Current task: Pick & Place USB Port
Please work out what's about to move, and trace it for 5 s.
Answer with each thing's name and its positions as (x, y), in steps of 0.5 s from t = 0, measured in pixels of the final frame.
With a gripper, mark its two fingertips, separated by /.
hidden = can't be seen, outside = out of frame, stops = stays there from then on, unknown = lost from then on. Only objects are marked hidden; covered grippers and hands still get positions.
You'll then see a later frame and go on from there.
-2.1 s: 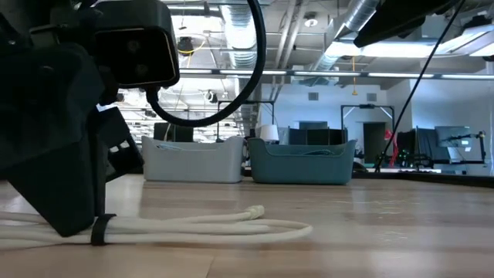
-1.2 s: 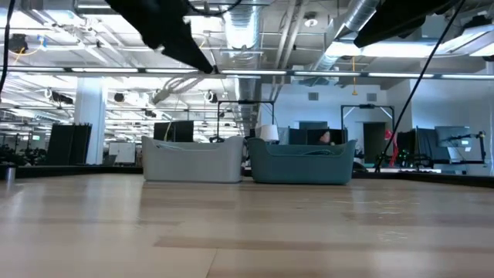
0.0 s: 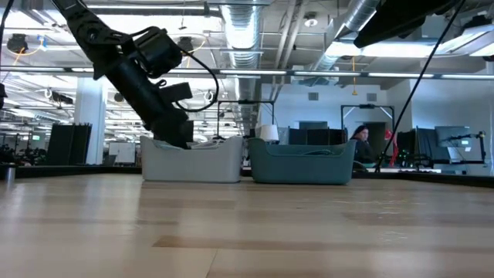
robot's left gripper: (185, 148)/(186, 148) (190, 140)/(194, 142) (202, 109)/(205, 109) (190, 20)/(187, 14) outside outside outside outside outside outside outside
robot's right gripper: (358, 40)/(354, 47) (358, 40)/(354, 47) (351, 15)/(345, 25) outside outside outside outside outside outside outside outside

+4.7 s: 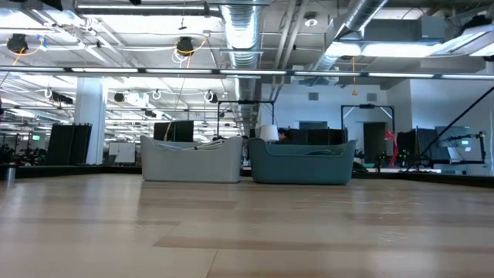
robot's left gripper: outside outside outside outside outside (127, 7)/outside (130, 32)/(124, 26) (131, 36)/(125, 30) (131, 37)/(125, 31) (132, 39)/(126, 33) (134, 45)/(129, 39)
robot's right gripper: outside outside outside outside outside outside outside outside outside (424, 18)/(409, 26) (423, 25)/(408, 34)

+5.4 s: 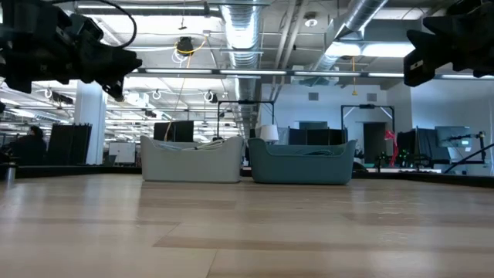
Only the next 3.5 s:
robot's left gripper: (141, 63)/(136, 57) (145, 88)/(141, 82) (146, 102)/(142, 96) stops

